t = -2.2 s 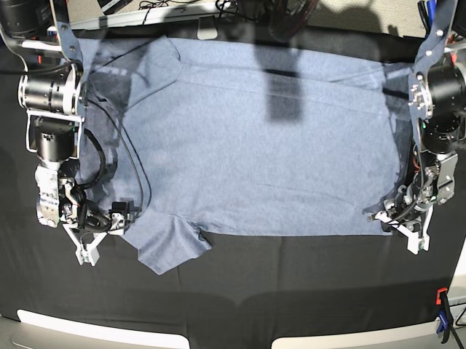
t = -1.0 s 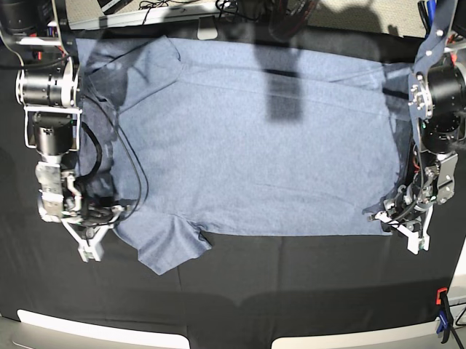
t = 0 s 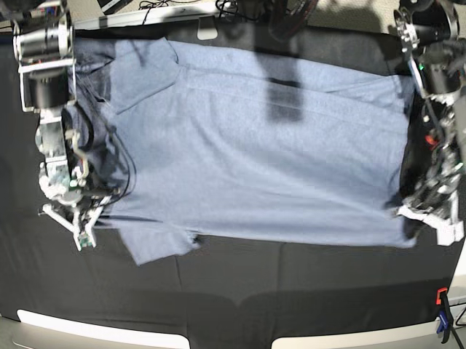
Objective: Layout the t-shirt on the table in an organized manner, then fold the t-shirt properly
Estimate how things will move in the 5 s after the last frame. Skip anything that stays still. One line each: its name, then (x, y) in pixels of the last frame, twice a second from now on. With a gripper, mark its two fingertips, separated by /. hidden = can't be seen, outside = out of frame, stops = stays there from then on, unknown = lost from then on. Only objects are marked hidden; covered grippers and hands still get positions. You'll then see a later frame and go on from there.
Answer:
blue t-shirt: (233, 148) (232, 135) (232, 123) (231, 109) (226, 106) stops
robot's left gripper: (411, 234)/(411, 234) (420, 204)/(419, 205) (420, 201)/(419, 201) (434, 161)/(434, 161) (433, 142)/(420, 144) stops
robot's right gripper: (88, 216)/(87, 216) (98, 206)/(97, 206) (70, 177)/(69, 177) (77, 135)/(76, 135) (89, 113)/(68, 119) (111, 173)/(89, 176) (128, 171)/(110, 173) (139, 170)/(136, 171) (148, 154)/(148, 154) (169, 96)/(169, 96) (201, 71)/(189, 82)

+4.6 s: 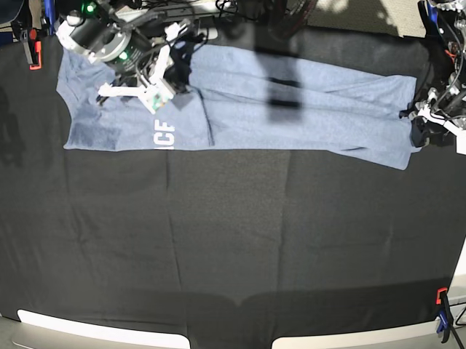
blue t-shirt: (226, 104) (226, 104) (226, 104) (226, 104) (225, 103) (241, 104) (244, 104) (225, 103) (212, 102) stops
robot's left gripper: (431, 143)/(418, 146) (431, 143)/(418, 145) (417, 140)/(404, 140) (413, 131)/(401, 131) (392, 124)/(390, 125) (425, 131)/(422, 131) (437, 138)/(435, 138) (337, 128)/(333, 128) (246, 130)/(243, 128) (214, 134)/(197, 120) (270, 141)/(253, 124)
robot's right gripper: (175, 92)/(174, 92) (205, 69)/(193, 80) (151, 105)/(138, 115) (140, 109)/(127, 118) (140, 109)/(127, 117) (142, 114)/(128, 122) (133, 122)/(119, 130) (130, 145)/(116, 154) (64, 159)/(49, 162) (59, 156)/(44, 158) (70, 108)/(56, 112)

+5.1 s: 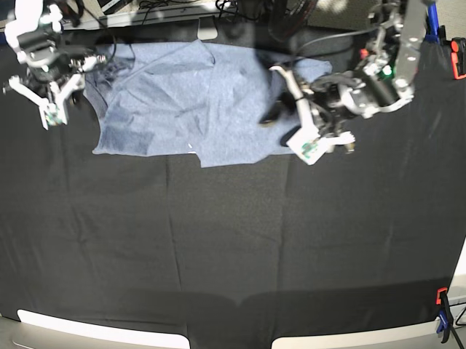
blue t-shirt: (209, 103) (209, 103) (211, 103) (213, 102) (229, 104) (252, 108) (275, 112) (278, 112) (277, 111) (275, 111) (281, 118)
robot's left gripper: (281, 141)/(265, 124) (343, 168)/(325, 157) (360, 145)/(343, 138) (359, 146)/(343, 140) (360, 146)/(344, 139) (361, 143)/(345, 136) (367, 142)/(351, 135) (385, 149)/(368, 143) (345, 110)/(345, 109) (310, 61)/(310, 61) (325, 102)/(325, 102)
robot's right gripper: (71, 101)/(57, 104) (77, 94)/(61, 95) (114, 98)/(101, 99) (130, 95)/(124, 96) (134, 112)/(133, 112) (252, 130)/(249, 131) (323, 123)/(320, 125) (369, 110)/(354, 123) (259, 176)/(259, 176) (229, 178)/(229, 178) (229, 157)/(229, 157)

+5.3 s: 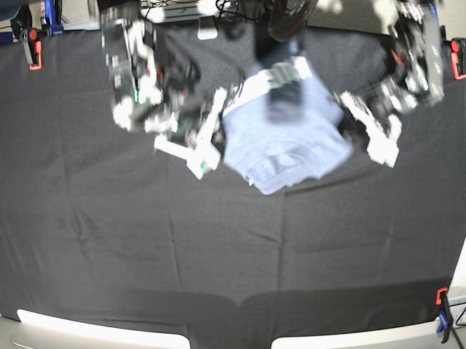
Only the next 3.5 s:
robot's left gripper: (348, 140)/(348, 140) (367, 151)/(367, 151) (395, 116)/(395, 116) (413, 46)/(413, 46) (399, 12)/(399, 12) outside outside outside
robot's right gripper: (234, 130)/(234, 130) (228, 129)/(227, 129) (187, 139)/(187, 139) (134, 44)/(134, 44) (131, 42)/(131, 42) (132, 29)/(132, 29) outside outside

